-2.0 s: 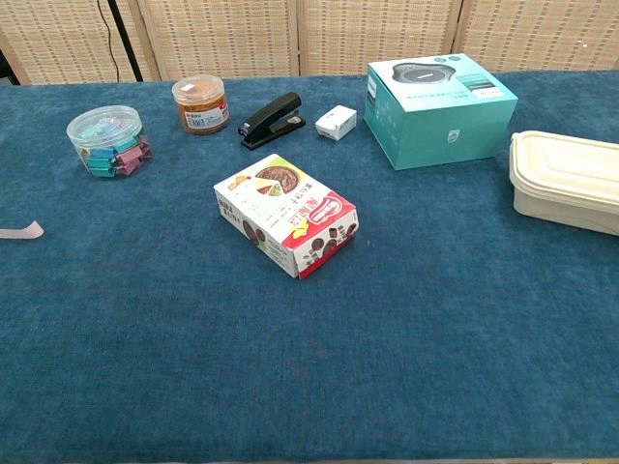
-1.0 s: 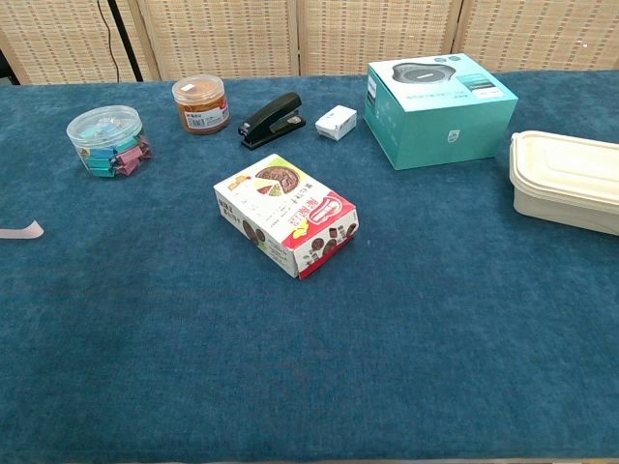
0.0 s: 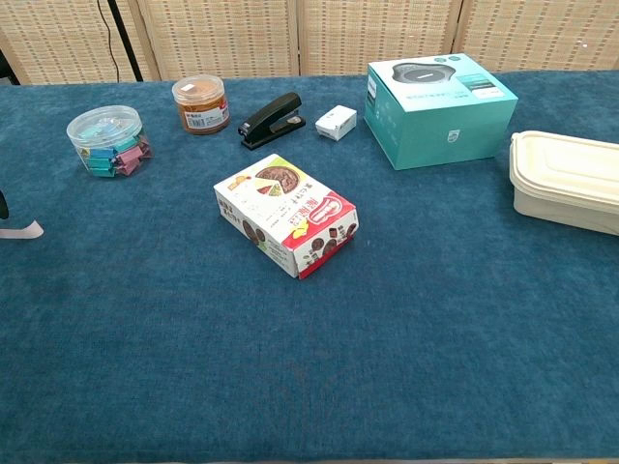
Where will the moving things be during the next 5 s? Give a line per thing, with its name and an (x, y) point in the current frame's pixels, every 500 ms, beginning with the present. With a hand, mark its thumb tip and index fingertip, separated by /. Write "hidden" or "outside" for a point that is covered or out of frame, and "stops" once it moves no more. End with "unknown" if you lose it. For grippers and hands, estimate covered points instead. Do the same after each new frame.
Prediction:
pink paper strip: (19, 232) (19, 232) (18, 233) (16, 229) (29, 171) (148, 127) (241, 138) (270, 166) (276, 182) (276, 186) (283, 190)
left robot hand: (0, 240)/(4, 215) (0, 238)/(10, 219) (0, 238)/(4, 227) (0, 230)/(0, 221) (6, 170)/(12, 160) (127, 112)/(137, 106) (228, 117)/(239, 113) (259, 148)/(270, 145) (264, 162)/(275, 160) (263, 166)/(277, 163) (250, 153)/(315, 119)

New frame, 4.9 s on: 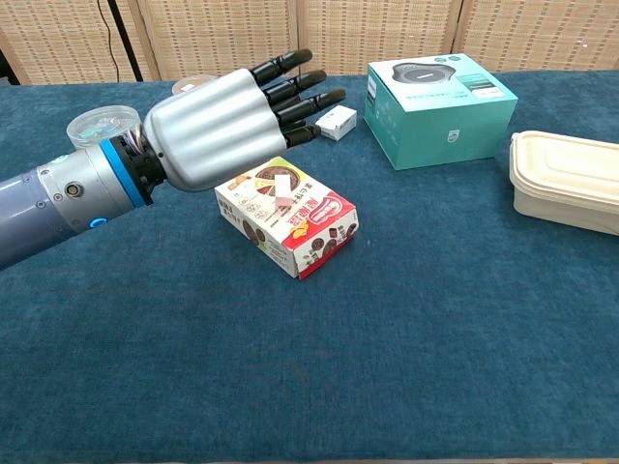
left robot hand: (253, 158)/(315, 132) (238, 132)/(313, 67) (82, 105)/(102, 0) outside outside outside outside outside outside outside outside
right robot hand: outside outside outside outside (543, 146)/(458, 119) (379, 143)/(296, 139) (316, 148)/(267, 157) (306, 159)/(275, 173) (306, 174)/(280, 192) (300, 188)/(277, 207) (301, 190)/(279, 209)

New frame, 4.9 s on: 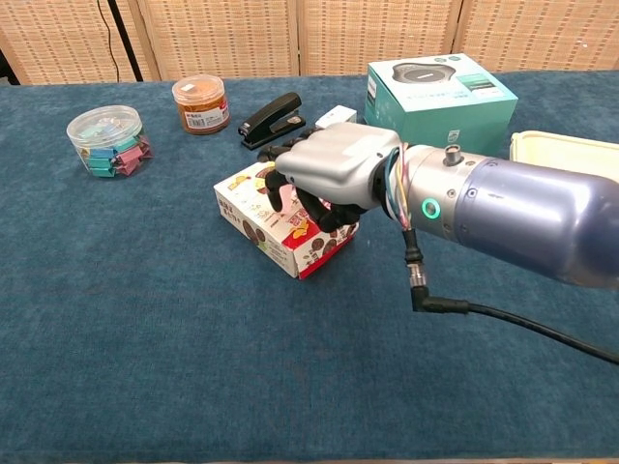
right robot hand: (301, 189)/(279, 209) (303, 193)/(282, 210) (303, 189)/(288, 207) (307, 188)/(294, 206) (292, 192)/(281, 210) (285, 193)/(274, 211) (290, 193)/(280, 210) (292, 196)/(282, 213) (296, 196)/(286, 211) (295, 199)/(287, 215) (292, 202)/(286, 218)

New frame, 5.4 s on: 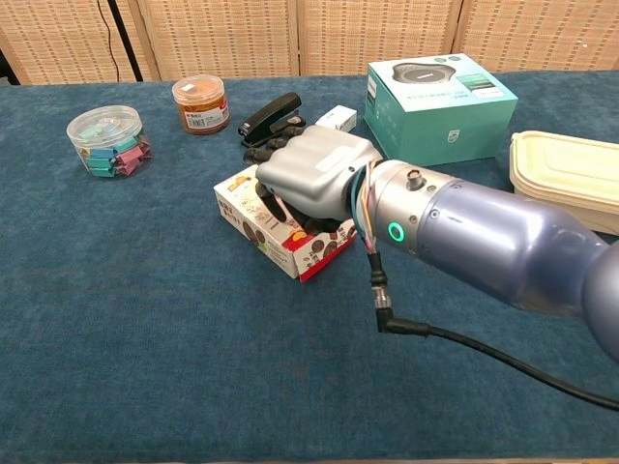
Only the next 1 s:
right robot hand: (287, 203)/(283, 219) (279, 190)/(270, 205) (303, 156)/(264, 144)

